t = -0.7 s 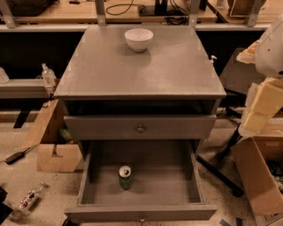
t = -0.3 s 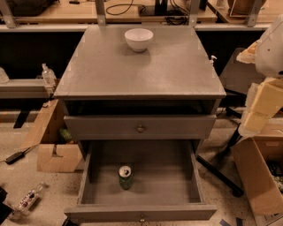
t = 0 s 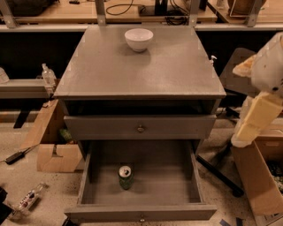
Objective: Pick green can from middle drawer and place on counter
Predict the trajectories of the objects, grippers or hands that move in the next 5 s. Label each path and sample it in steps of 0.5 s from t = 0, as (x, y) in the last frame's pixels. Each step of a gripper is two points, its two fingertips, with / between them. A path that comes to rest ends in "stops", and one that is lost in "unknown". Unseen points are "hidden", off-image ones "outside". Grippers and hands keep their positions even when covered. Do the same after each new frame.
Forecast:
robot gripper: (233, 72)/(235, 144) (218, 117)/(214, 181) (206, 132)/(197, 192) (199, 132)/(187, 189) (182, 136)/(171, 188) (161, 141)/(152, 188) (150, 147)/(142, 190) (140, 152)/(131, 190) (129, 158)/(120, 190) (124, 162)/(115, 188) (127, 163)/(121, 182)

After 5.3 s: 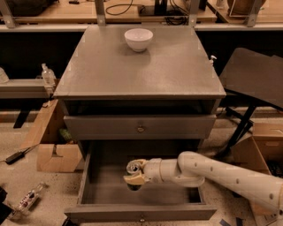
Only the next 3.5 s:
green can: (134, 176) (145, 143) (155, 110) (134, 54) (106, 30) (97, 56) (94, 63) (93, 63)
robot gripper: (129, 164)/(124, 178) (139, 128)/(134, 143) (149, 92)/(143, 109) (125, 32)/(118, 48) (97, 10)/(89, 24) (89, 40)/(82, 51) (86, 47)/(80, 58) (85, 48)/(78, 59)

